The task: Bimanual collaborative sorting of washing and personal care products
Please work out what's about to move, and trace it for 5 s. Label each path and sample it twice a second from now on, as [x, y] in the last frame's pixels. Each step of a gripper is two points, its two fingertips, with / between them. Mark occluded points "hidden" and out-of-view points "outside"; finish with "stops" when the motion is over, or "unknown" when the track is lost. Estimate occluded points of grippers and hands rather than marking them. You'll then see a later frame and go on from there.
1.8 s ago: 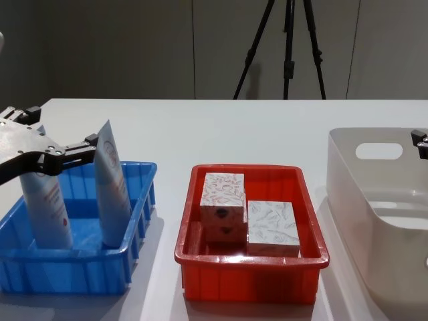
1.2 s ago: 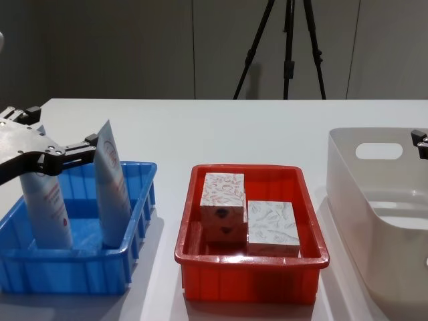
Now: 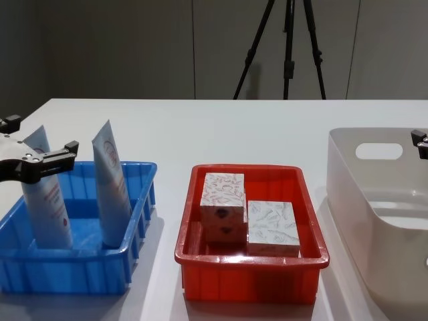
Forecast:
left gripper: [16, 121]/[74, 146] [10, 135]/[65, 153] [4, 149]/[57, 161] [0, 157]/[53, 164] [2, 155]/[57, 162] [8, 156]/[65, 162] [14, 158]/[70, 164] [16, 160]/[70, 165] [17, 160]/[69, 166] [22, 161]/[63, 166] [37, 162]/[51, 166]

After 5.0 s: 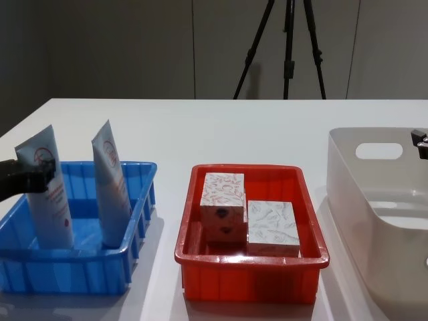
blue and white facial cleanser tube: [45, 189] [45, 189] [38, 173] [30, 157] [23, 140] [9, 128] [0, 124] [11, 125] [47, 119] [85, 120] [121, 123]
left gripper: [37, 162]/[51, 166] [41, 162]/[49, 166] [34, 146]/[41, 149] [26, 130]/[33, 133] [19, 114]/[25, 116] [1, 100]/[7, 102] [0, 96]/[0, 98] [1, 96]/[7, 99] [42, 92]/[48, 94] [83, 91]/[90, 94] [122, 93]/[128, 97]

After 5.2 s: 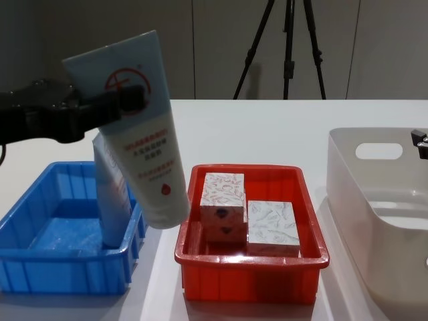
blue and white facial cleanser tube: [134, 124] [162, 131] [188, 134] [214, 130] [222, 129] stops
left gripper: [136, 94]/[142, 98] [163, 98]/[170, 103] [190, 100]/[197, 104] [217, 95]/[224, 99] [226, 93]/[232, 97] stops
right gripper: [415, 136]/[427, 111] [415, 136]/[427, 111] [415, 136]/[427, 111] [415, 136]/[427, 111] [415, 136]/[427, 111] [413, 136]/[427, 111] [412, 136]/[427, 110] [400, 136]/[427, 107] [377, 135]/[417, 103] [365, 140]/[401, 104] [355, 146]/[385, 108]

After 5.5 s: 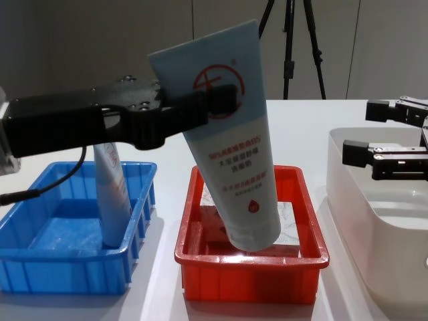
right gripper: [345, 152]/[368, 111] [324, 171]/[339, 123] [308, 183]/[319, 130] [282, 195]/[294, 140] [258, 200]/[272, 144] [238, 204]/[253, 147] [222, 206]/[238, 149] [221, 207]/[237, 150] [221, 201]/[233, 156] [223, 193]/[231, 161] [223, 192]/[231, 162]

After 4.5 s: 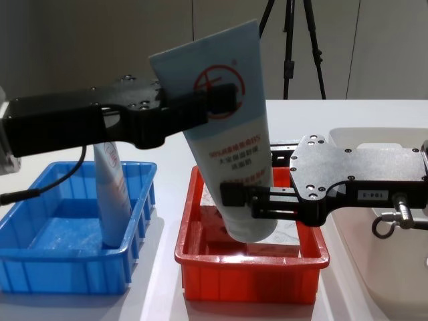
blue and white facial cleanser tube: [223, 126] [223, 126] [224, 126] [225, 126] [225, 126] [229, 125] [256, 116] [294, 98] [323, 82] [351, 65] [375, 56]
left gripper: [227, 93]/[234, 98] [227, 93]/[234, 98] [226, 92]/[236, 99] [220, 87]/[243, 104] [215, 82]/[249, 109] stops
right gripper: [223, 193]/[231, 161] [223, 192]/[231, 162] [224, 191]/[231, 162] [224, 191]/[231, 162] [224, 191]/[231, 162] [228, 190]/[236, 161] [250, 180]/[260, 153] [283, 160]/[294, 134] [310, 140]/[322, 117] [336, 121]/[350, 100] [358, 108]/[373, 90]

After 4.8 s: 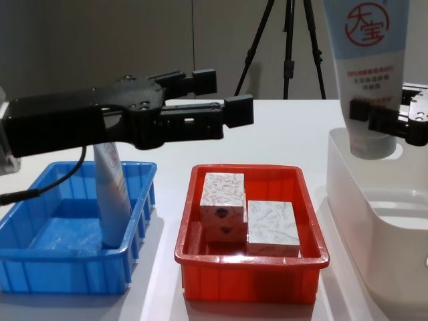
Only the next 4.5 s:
blue and white facial cleanser tube: [368, 55] [385, 57] [399, 63] [397, 79] [393, 93] [395, 103] [401, 110] [403, 113] [407, 117] [404, 122]
right gripper: [352, 109]/[366, 90] [368, 105]/[384, 88] [383, 104]/[399, 89] [383, 115]/[399, 100] [380, 127]/[396, 113] [384, 135]/[400, 122] [389, 141]/[405, 128] [393, 143]/[409, 130] [397, 147]/[413, 134] [396, 152]/[411, 139]

